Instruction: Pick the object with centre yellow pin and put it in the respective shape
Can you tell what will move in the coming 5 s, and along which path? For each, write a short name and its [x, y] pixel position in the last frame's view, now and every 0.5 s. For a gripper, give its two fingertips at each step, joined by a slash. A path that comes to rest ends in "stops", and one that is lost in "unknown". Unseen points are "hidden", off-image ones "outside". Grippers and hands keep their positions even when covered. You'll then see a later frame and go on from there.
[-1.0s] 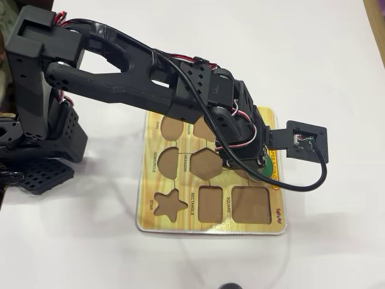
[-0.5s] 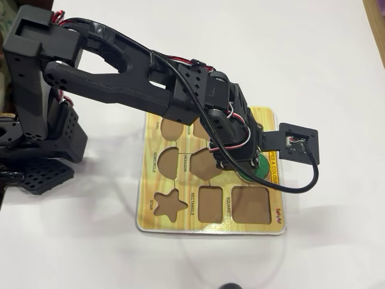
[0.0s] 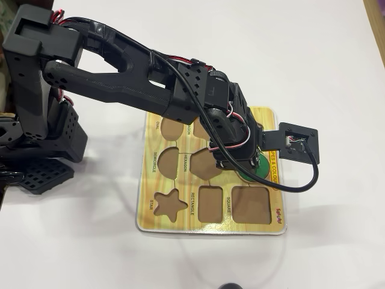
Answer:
black robot gripper: [251, 167]/[253, 160] [247, 164]/[250, 154] [247, 166]/[251, 151] [242, 165]/[244, 149] [225, 126]/[221, 108] [205, 129]/[203, 110] [185, 143]/[185, 124] [157, 165]/[158, 147] [144, 168]/[145, 151] stops

